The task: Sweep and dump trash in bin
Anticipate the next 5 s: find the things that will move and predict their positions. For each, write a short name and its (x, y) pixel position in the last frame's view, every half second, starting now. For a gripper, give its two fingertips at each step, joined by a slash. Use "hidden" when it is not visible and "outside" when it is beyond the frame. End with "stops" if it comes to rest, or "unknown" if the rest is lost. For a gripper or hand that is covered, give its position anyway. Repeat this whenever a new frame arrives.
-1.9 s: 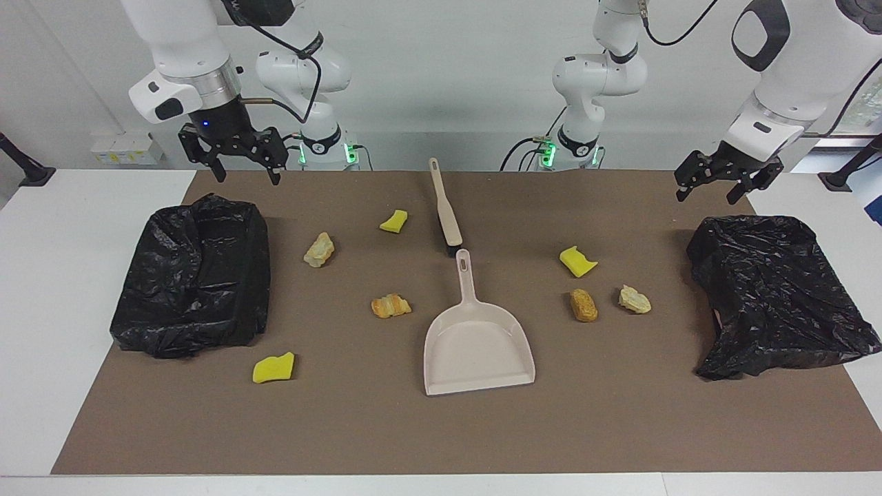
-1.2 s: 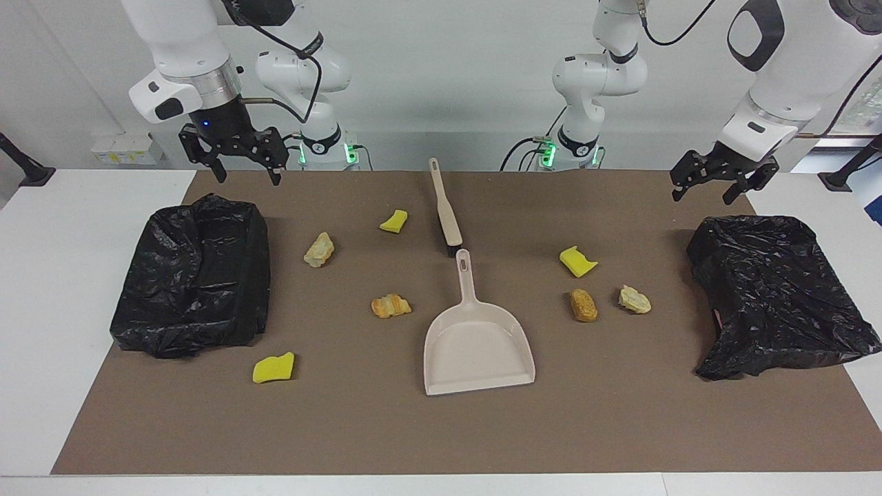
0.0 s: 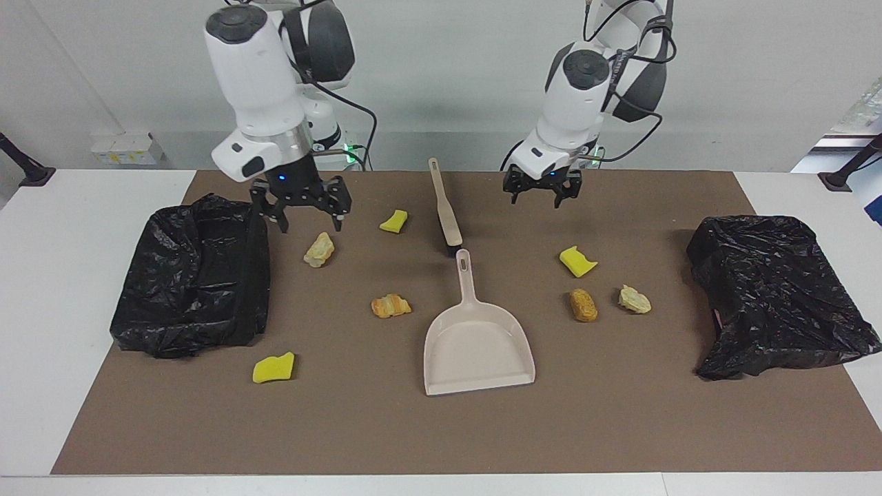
beige dustpan: (477, 339) (477, 339) (477, 339) (477, 339) (476, 340) (468, 351) (454, 361) (458, 326) (456, 288) (468, 276) (473, 272)
beige hand brush: (446, 211) (446, 211) hidden hidden hidden hidden (494, 229) (556, 252) (623, 267) (645, 276) (628, 285)
pale pastry piece: (634, 299) (634, 299) (634, 299) (634, 299) (634, 299) (634, 299) (634, 299) (634, 299) (634, 299) (634, 299) (607, 297)
robot's left gripper: (517, 202)/(557, 206) (451, 196)/(486, 199) (425, 189)/(457, 193) (419, 194)/(451, 196) (431, 194)/(444, 194) (444, 194)/(453, 194) (475, 203)/(484, 202) (535, 227)/(544, 224) (599, 243)/(609, 241) (643, 250)/(653, 248) (617, 264)/(626, 263)
robot's right gripper: (286, 229)/(335, 228) (387, 265)/(430, 261) (435, 265)/(474, 261) (443, 271)/(480, 267) (455, 272)/(470, 270) (455, 274)/(468, 272) (409, 287)/(423, 281) (379, 285)/(388, 274) (378, 270)/(383, 258) (397, 268)/(398, 256) (406, 271)/(406, 260)

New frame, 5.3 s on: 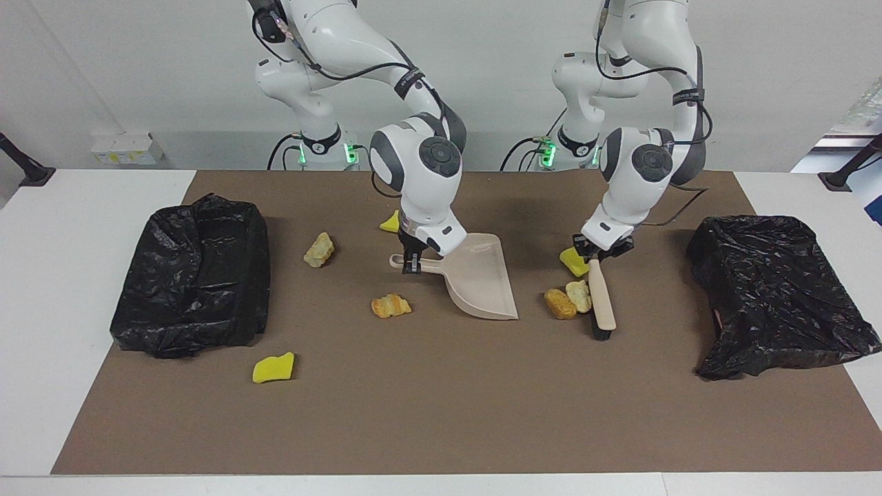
beige dustpan: (473, 274) (473, 274) (473, 275) (475, 278) (475, 278) (475, 278) (475, 278) (474, 280) (474, 282) (475, 284) (469, 294)
beige hand brush: (599, 291) (539, 278) (511, 263) (553, 252) (601, 239) (579, 245) (531, 251) (506, 247) (538, 260) stops
yellow sponge piece: (577, 260) (577, 260) (577, 260) (577, 260) (577, 260) (559, 261) (512, 261) (484, 256) (485, 260) (486, 262) (482, 272)
brown bread roll: (560, 303) (517, 301) (466, 282) (467, 284) (467, 285) (467, 285) (467, 286) (463, 291) (463, 293) (464, 295) (457, 305)
pale pastry piece: (579, 295) (521, 285) (485, 281) (487, 283) (487, 284) (487, 284) (486, 283) (482, 281) (481, 284) (483, 286) (478, 297)
robot's left gripper: (588, 262)/(598, 263) (530, 250)/(539, 252) (494, 237)/(503, 238) (538, 226)/(547, 223) (580, 220)/(587, 216) (559, 228)/(567, 225) (509, 229)/(518, 228) (494, 224)/(503, 224) (527, 241)/(536, 240) stops

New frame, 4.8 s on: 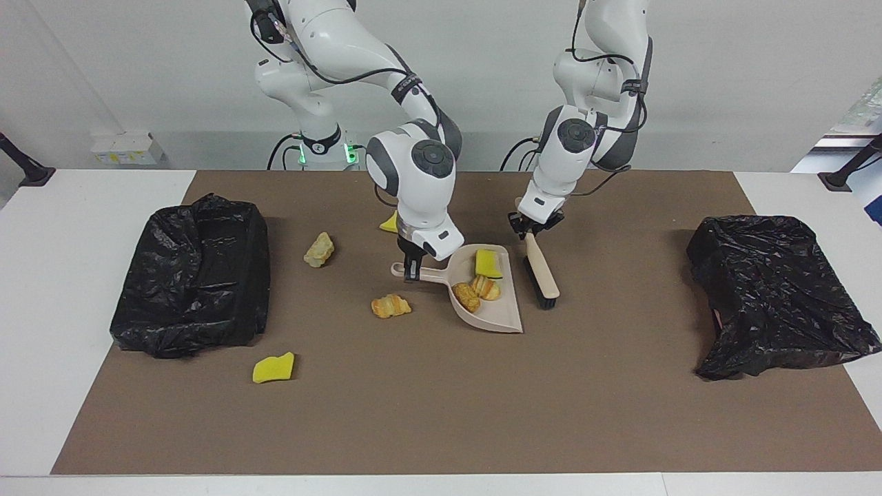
beige dustpan: (477, 285) (439, 293) (360, 279) (267, 263) (184, 248) (157, 244) (153, 229) (144, 221) (152, 224) (206, 260) (319, 313)
beige hand brush: (537, 260) (531, 257) (505, 240) (478, 219) (471, 212) stops
yellow sponge piece: (488, 263) (454, 269) (379, 253) (291, 238) (211, 225) (187, 223) (193, 212) (200, 222) (206, 230) hidden (207, 231)
brown bread roll: (466, 296) (425, 304) (342, 292) (247, 275) (162, 258) (156, 260) (207, 265) (214, 268) (209, 305) stops
pale pastry piece: (485, 288) (448, 295) (370, 281) (278, 265) (195, 249) (178, 249) (205, 241) (228, 227) stops
robot's left gripper: (521, 238)/(530, 237) (521, 238)/(530, 236) (487, 219)/(496, 218) (459, 193)/(468, 192) (458, 195)/(475, 193) (484, 220)/(517, 216) (551, 245)/(587, 242) (624, 236)/(664, 237) (676, 216)/(720, 218) (683, 211)/(729, 212) (681, 200)/(728, 201)
robot's right gripper: (408, 282)/(409, 271) (371, 292)/(373, 280) (273, 273)/(277, 260) (169, 258)/(175, 245) (85, 231)/(94, 219) (54, 226)/(60, 213) (58, 213)/(61, 199) (45, 198)/(46, 183) (47, 196)/(47, 181) (110, 218)/(118, 206) (243, 257)/(256, 248)

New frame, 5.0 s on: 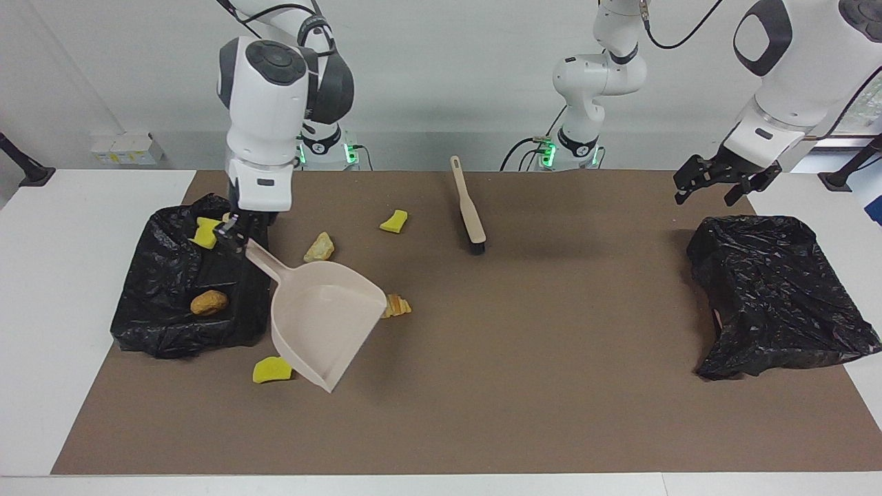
beige dustpan: (321, 314) (410, 386) (466, 400) (491, 392) (491, 387) stops
beige hand brush: (469, 209) (469, 209) hidden hidden hidden (469, 209) (469, 209) (469, 209) (469, 209) (469, 208) (442, 208)
robot's left gripper: (681, 200)/(728, 201) (682, 197)/(728, 198) (681, 197)/(727, 197) (667, 193)/(713, 195) (657, 192)/(702, 195) (645, 208)/(691, 212) (595, 249)/(641, 254) (533, 282)/(576, 288) (492, 293)/(533, 300) (468, 300)/(507, 306) (477, 312)/(499, 315)
robot's right gripper: (245, 258)/(257, 249) (373, 298)/(388, 294) (453, 319)/(467, 319) (482, 313)/(496, 313) (477, 306)/(498, 306) (452, 256)/(494, 256) (433, 184)/(471, 185) (435, 171)/(468, 169) (448, 177)/(475, 175) (459, 177)/(468, 176) (440, 173)/(449, 173)

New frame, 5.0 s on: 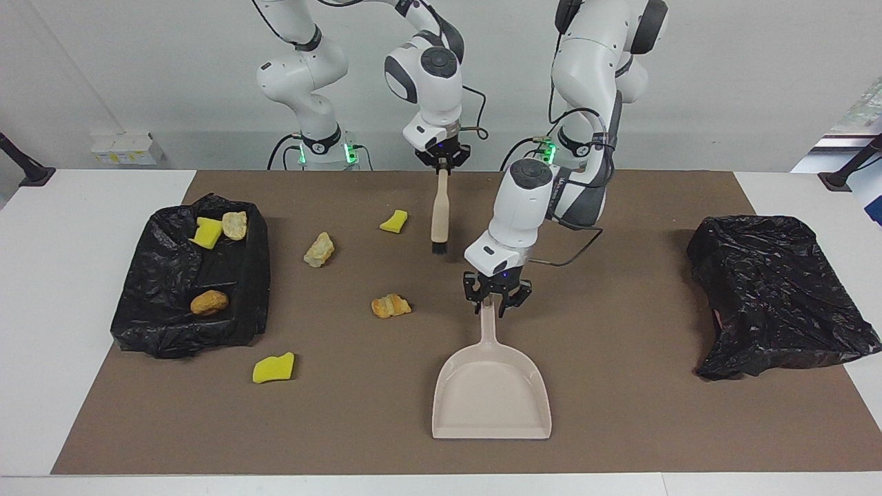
beige dustpan: (491, 384) (492, 389) (517, 380) (552, 358) (559, 343) (547, 325) (511, 309) (476, 299) (464, 293) (464, 286) (464, 282)
beige hand brush: (441, 208) (365, 218) (331, 224) (318, 230) (350, 246) (368, 244) (367, 218) (388, 188) (406, 193) (408, 214) (390, 244)
pale pastry piece: (318, 249) (318, 249) (320, 250) (322, 251) (359, 265) (388, 275) (394, 277) (394, 277) (394, 277) (395, 279) (404, 292)
yellow sponge piece: (394, 222) (394, 222) (394, 222) (394, 222) (394, 222) (394, 222) (394, 222) (394, 222) (394, 224) (395, 240) (394, 271)
robot's left gripper: (477, 312)/(499, 315) (483, 315)/(497, 317) (529, 305)/(544, 308) (577, 283)/(591, 289) (605, 282)/(617, 291) (607, 280)/(615, 292) (571, 275)/(577, 287) (539, 272)/(544, 283) (527, 267)/(531, 278) stops
robot's right gripper: (439, 173)/(448, 173) (373, 178)/(382, 181) (335, 186)/(344, 190) (326, 185)/(334, 190) (367, 206)/(376, 209) (393, 204)/(402, 207) (393, 173)/(401, 180) (432, 156)/(437, 164) (444, 171)/(448, 178) (443, 192)/(448, 198) (421, 211)/(428, 216)

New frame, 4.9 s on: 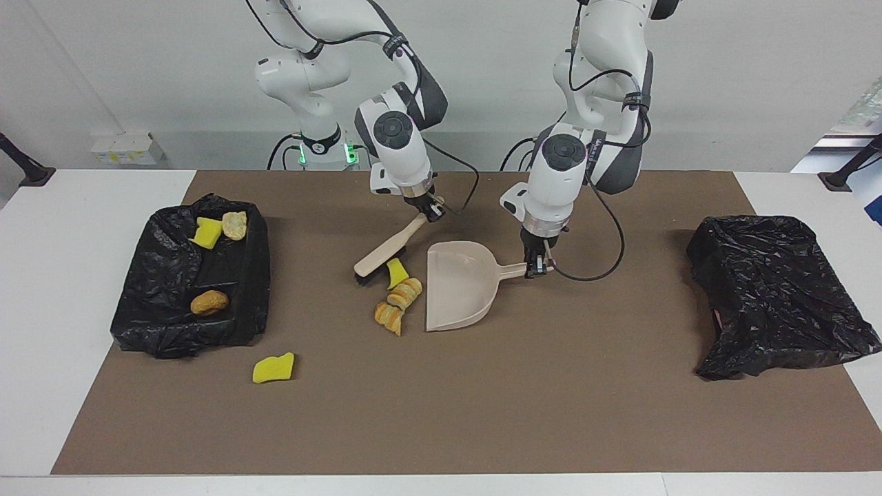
beige dustpan: (464, 282) (463, 282) (462, 282) (459, 282) (459, 283) (459, 283) (459, 284) (459, 284) (470, 289) (508, 296) (581, 280)
beige hand brush: (393, 244) (353, 272) (310, 304) (258, 339) (272, 342) (329, 314) (391, 280) (423, 264) (408, 260) (412, 240) (425, 198)
pale pastry piece: (404, 292) (404, 292) (404, 292) (404, 292) (405, 292) (407, 291) (444, 278) (473, 270) (482, 278) (520, 285) (592, 270)
striped croissant: (389, 318) (389, 318) (389, 318) (389, 318) (390, 318) (393, 316) (428, 298) (456, 288) (464, 303) (502, 313) (573, 296)
yellow sponge piece: (395, 271) (380, 280) (364, 291) (364, 291) (367, 289) (374, 284) (412, 266) (441, 255) (452, 260) (486, 266) (555, 247)
yellow sponge piece: (273, 368) (273, 368) (273, 368) (273, 368) (295, 357) (346, 330) (407, 290) (445, 269) (453, 281) (490, 288) (561, 270)
robot's left gripper: (528, 266)/(529, 277) (527, 264)/(530, 275) (523, 259)/(526, 269) (517, 253)/(522, 263) (517, 252)/(522, 262) (517, 252)/(522, 262) (516, 251)/(522, 260) (517, 250)/(522, 260) (529, 259)/(535, 270) (570, 264)/(577, 275) (648, 250)/(656, 263)
robot's right gripper: (424, 213)/(431, 219) (378, 220)/(388, 223) (303, 255)/(315, 255) (249, 287)/(262, 287) (263, 296)/(275, 298) (315, 270)/(326, 270) (371, 226)/(380, 222) (392, 223)/(401, 218) (389, 214)/(399, 211) (402, 199)/(412, 199) (417, 160)/(426, 160)

